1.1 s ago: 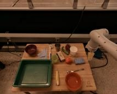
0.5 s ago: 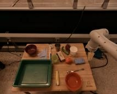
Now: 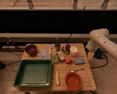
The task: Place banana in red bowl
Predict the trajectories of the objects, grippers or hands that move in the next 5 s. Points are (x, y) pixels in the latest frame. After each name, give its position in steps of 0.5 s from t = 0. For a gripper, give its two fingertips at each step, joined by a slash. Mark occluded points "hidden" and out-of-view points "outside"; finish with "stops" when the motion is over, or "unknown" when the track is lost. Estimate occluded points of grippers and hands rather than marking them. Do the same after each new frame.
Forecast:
metal spoon: (75, 71) (75, 71) (75, 71) (75, 71) (75, 71) (75, 71) (75, 71) (75, 71) (74, 71) (73, 72) (73, 74)
robot's right gripper: (88, 60)/(85, 50) (88, 60)/(85, 50) (88, 60)/(85, 50) (88, 61)/(85, 50) (80, 65)/(75, 54) (73, 69)/(63, 60) (69, 72)/(58, 66) (69, 73)/(57, 67) (68, 73)/(57, 68) (64, 74)/(53, 70) (63, 74)/(52, 70)

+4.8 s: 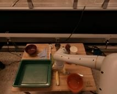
yellow banana: (58, 78) (58, 78) (58, 78) (58, 78) (57, 79) (58, 77) (62, 75) (69, 75) (72, 79) (75, 81) (76, 81)
robot's right gripper: (63, 74)/(52, 70) (64, 73)/(52, 70) (64, 75)/(52, 72) (61, 76)/(51, 74) (57, 77)/(54, 76) (58, 73)/(57, 73) (62, 70)/(61, 70) (69, 72)/(69, 72) (77, 80)/(71, 76) (80, 81)/(70, 75) (80, 81)/(70, 75)

